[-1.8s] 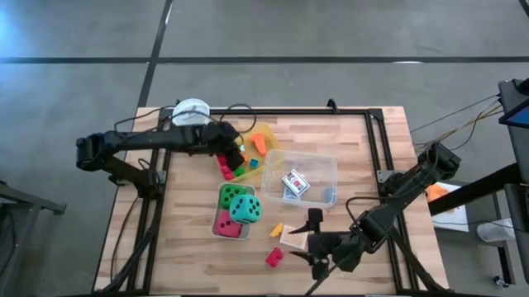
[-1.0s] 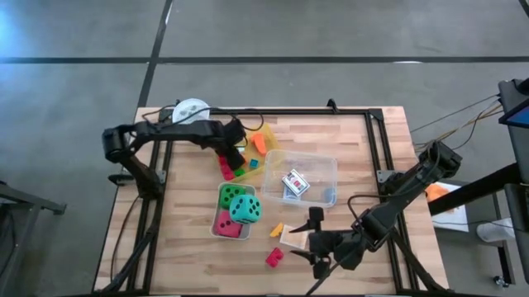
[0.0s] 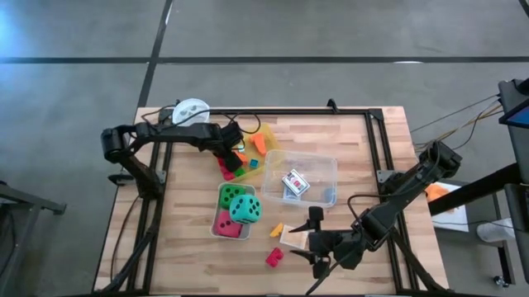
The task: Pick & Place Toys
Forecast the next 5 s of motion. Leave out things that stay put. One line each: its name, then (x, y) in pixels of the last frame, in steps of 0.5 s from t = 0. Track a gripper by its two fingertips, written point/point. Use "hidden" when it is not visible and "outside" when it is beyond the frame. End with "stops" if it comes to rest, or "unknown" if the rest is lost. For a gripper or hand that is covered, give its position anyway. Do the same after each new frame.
robot's left gripper: (226, 151)/(232, 159) (226, 149)/(235, 160) (221, 146)/(232, 157) (229, 168)/(236, 182) (230, 185)/(237, 202) stops
robot's right gripper: (290, 250)/(289, 232) (290, 250)/(289, 232) (290, 242)/(291, 225) (303, 222)/(308, 209) (321, 221)/(324, 217) (329, 220)/(330, 219) (324, 200)/(326, 199) (326, 186)/(328, 185) (329, 200)/(333, 198) (325, 202)/(337, 197) (325, 198)/(339, 194)

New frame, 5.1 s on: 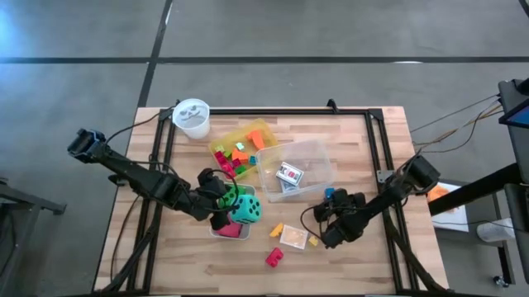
blue toy block: (330, 196) (331, 194) (328, 205) (320, 212) (299, 210) (280, 203) (267, 197) (263, 188) (263, 187) (263, 185) (244, 152)
robot's left gripper: (232, 188)/(238, 206) (231, 188)/(237, 206) (231, 188)/(237, 206) (227, 187)/(232, 206) (253, 192)/(253, 211) (259, 189)/(258, 204) (259, 186)/(259, 201) (266, 181)/(266, 196) (267, 187)/(267, 194) (268, 186)/(268, 191) (251, 152)/(253, 157)
robot's right gripper: (326, 197)/(339, 194) (330, 197)/(336, 195) (328, 209)/(334, 206) (320, 217)/(324, 212) (299, 212)/(301, 204) (278, 206)/(280, 199) (267, 197)/(268, 189) (261, 192)/(263, 185) (261, 189)/(263, 182) (260, 192)/(263, 177) (270, 186)/(281, 166)

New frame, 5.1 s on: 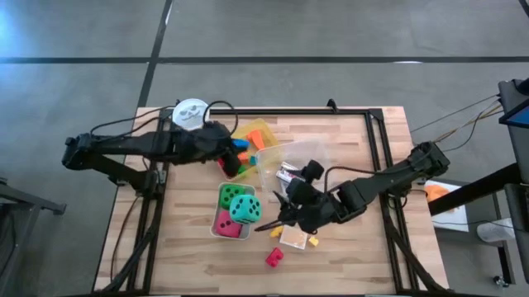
blue toy block: (239, 144) hidden hidden hidden hidden hidden (231, 148) (231, 148) (229, 148) (229, 148) hidden
robot's left gripper: (242, 143)/(246, 148) (227, 137)/(231, 140) (229, 143)/(233, 147) (229, 146)/(233, 150) (233, 146)/(236, 150) (231, 150)/(234, 154) (230, 150)/(235, 156) (228, 149)/(237, 158) (226, 146)/(235, 157) (221, 148)/(230, 160) (224, 168)/(231, 182)
robot's right gripper: (274, 190)/(285, 171) (286, 217)/(296, 197) (288, 215)/(297, 195) (289, 215)/(298, 196) (290, 215)/(299, 196) (290, 215)/(299, 196) (290, 215)/(299, 196) (290, 215)/(299, 196) (290, 215)/(299, 196) (297, 223)/(303, 203) (302, 241)/(305, 221)

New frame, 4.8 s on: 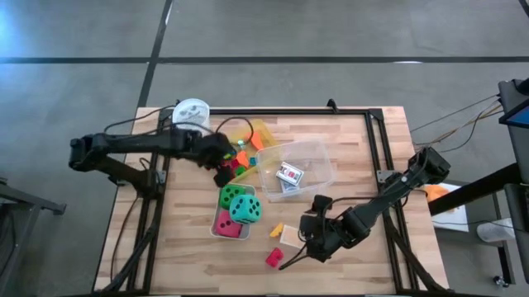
pale orange card deck: (293, 237) (293, 237) (293, 237) (293, 236) (293, 236) (298, 242) (296, 204) (295, 179) (294, 167) (293, 169) (292, 171)
robot's left gripper: (224, 159)/(232, 172) (223, 180)/(229, 196) (221, 189)/(225, 206) (221, 190)/(225, 206) (220, 190)/(224, 207) (213, 195)/(215, 213) stops
robot's right gripper: (303, 234)/(306, 213) (297, 247)/(300, 227) (295, 248)/(300, 229) (294, 247)/(299, 229) (295, 246)/(300, 231) (300, 252)/(304, 235) (303, 220)/(307, 201) (299, 189)/(303, 172) (298, 179)/(299, 163) (292, 185)/(291, 170) (290, 181)/(296, 169)

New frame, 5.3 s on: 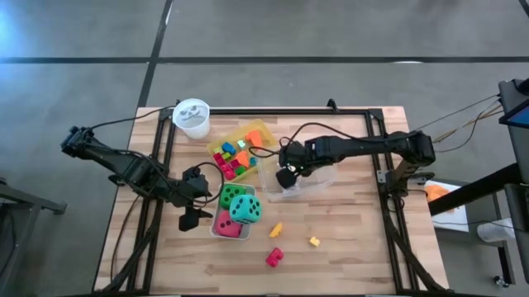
robot's left gripper: (212, 196)/(212, 215) (212, 196)/(212, 215) (212, 196)/(212, 215) (212, 196)/(212, 215) (212, 196)/(212, 215) (212, 196)/(212, 215) (212, 196)/(212, 215) (217, 184)/(219, 203) (220, 183)/(224, 202) stops
robot's right gripper: (288, 176)/(300, 168) (288, 179)/(302, 174) (285, 184)/(298, 179) (285, 185)/(299, 179) (284, 188)/(300, 178) (285, 186)/(301, 174) (297, 216)/(309, 197) (309, 248)/(319, 227) (311, 252)/(321, 233) (311, 246)/(321, 228) (309, 248)/(319, 229)

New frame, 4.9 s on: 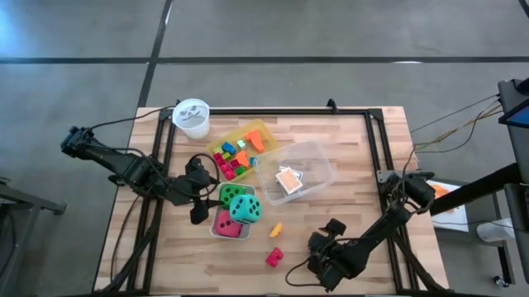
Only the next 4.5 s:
small yellow toy block: hidden hidden hidden (310, 231) (300, 215) (282, 197) (269, 183) (264, 177) stops
robot's left gripper: (221, 183)/(224, 202) (221, 183)/(224, 202) (221, 183)/(224, 202) (230, 183)/(233, 201) (246, 181)/(250, 193) (260, 184)/(264, 195) (265, 175)/(271, 186) (266, 174)/(272, 183) (269, 178)/(271, 183) (258, 168)/(260, 174)
robot's right gripper: (309, 248)/(319, 229) (311, 246)/(316, 236) (314, 242)/(316, 238) (306, 234)/(308, 230) (293, 216)/(294, 211) (272, 200)/(273, 195) (264, 186)/(266, 181) (263, 181)/(264, 176) (262, 185)/(265, 174) (263, 191)/(269, 169)

